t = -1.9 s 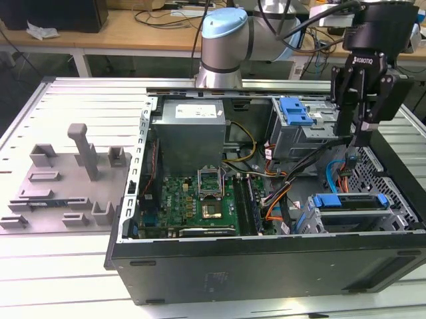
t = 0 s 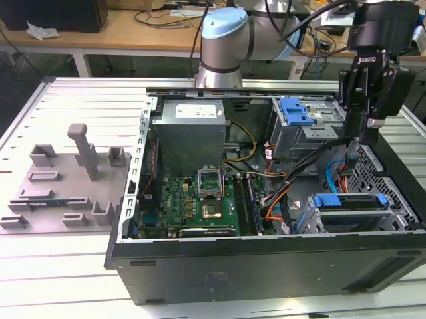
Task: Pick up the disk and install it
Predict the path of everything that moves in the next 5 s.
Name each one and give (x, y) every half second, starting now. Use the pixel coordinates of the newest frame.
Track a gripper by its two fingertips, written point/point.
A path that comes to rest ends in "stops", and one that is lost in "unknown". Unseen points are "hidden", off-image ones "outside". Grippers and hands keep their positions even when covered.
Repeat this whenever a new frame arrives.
gripper: (351, 135)/(367, 142) (352, 136)/(367, 143) (350, 138)/(365, 145) (352, 139)/(366, 145) (351, 140)/(366, 145) (349, 142)/(363, 147) (350, 145)/(363, 149) (353, 148)/(362, 151) (349, 154)/(358, 157) stops

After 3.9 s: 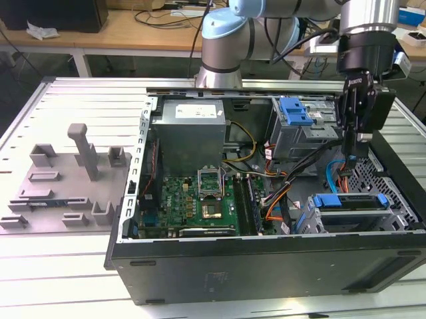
gripper: (349, 153)/(358, 156) (348, 155)/(357, 158) (347, 155)/(356, 158) (347, 155)/(355, 157) (349, 155)/(355, 157) (350, 155)/(356, 157) (350, 156)/(355, 157) (352, 157)/(354, 157) (352, 157)/(354, 157) (356, 158)/(358, 159) (357, 159)/(359, 160)

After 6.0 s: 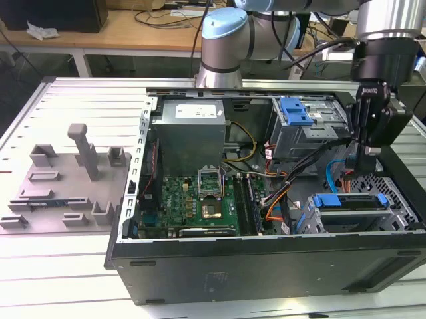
black SATA power connector with coloured wires: (360, 169) (359, 168) (358, 166) (356, 164) (355, 163) (358, 167) (363, 176) (367, 182) stops
gripper: (361, 166)/(364, 168) (355, 165)/(357, 167) (353, 162)/(355, 164) (354, 161)/(356, 163) (355, 158)/(357, 160) (361, 168)/(363, 170) (366, 174)/(368, 177) (371, 179)/(373, 182) stops

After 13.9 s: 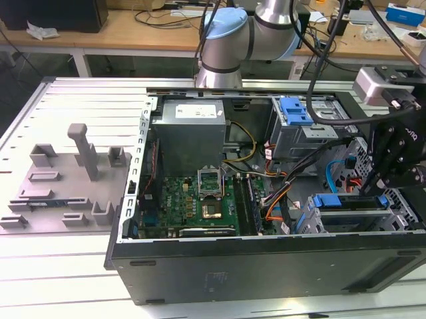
gripper: (369, 187)/(370, 191) (368, 188)/(370, 192) (367, 189)/(369, 193) (367, 190)/(368, 194) (366, 191)/(368, 194) (366, 192)/(367, 196) (365, 191)/(368, 197) (372, 175)/(380, 189) (376, 168)/(384, 182) stops

